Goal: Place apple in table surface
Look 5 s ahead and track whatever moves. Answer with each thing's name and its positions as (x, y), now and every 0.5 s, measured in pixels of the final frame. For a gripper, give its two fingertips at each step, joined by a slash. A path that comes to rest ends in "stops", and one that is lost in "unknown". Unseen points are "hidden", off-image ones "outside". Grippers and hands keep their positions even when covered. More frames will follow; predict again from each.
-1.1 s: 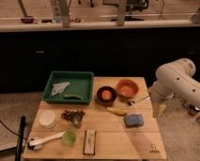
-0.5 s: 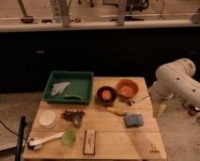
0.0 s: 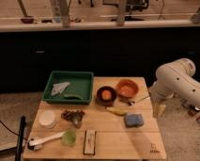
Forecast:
robot's right gripper: (156, 117)/(150, 94) (156, 117)/(150, 94) (156, 117)/(150, 94) (156, 117)/(150, 94) (149, 117)/(143, 94) (147, 116)/(139, 93) (139, 114)/(130, 92) (131, 111)/(122, 89) (128, 110)/(118, 89) (125, 108)/(116, 87) (122, 107)/(113, 87)

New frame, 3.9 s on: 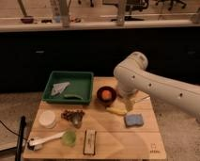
robot's right gripper: (130, 111)/(120, 89) (126, 108)/(116, 87) (122, 107)/(113, 87) (121, 107)/(112, 87) (118, 106)/(110, 87) (115, 106)/(107, 87) (115, 106)/(107, 87) (115, 106)/(108, 89) (114, 108)/(108, 92) (113, 104)/(110, 96) (116, 103)/(106, 89)

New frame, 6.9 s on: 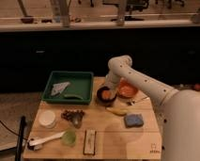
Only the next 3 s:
red-orange apple: (107, 95) (107, 95) (107, 92) (108, 94) (108, 95) (109, 93) (110, 92)
robot's right gripper: (112, 100)/(101, 89) (113, 101)/(102, 89) (114, 101)/(102, 90) (112, 100)/(104, 93) (109, 97)/(108, 96) (109, 96)/(108, 95) (111, 93)/(110, 93)

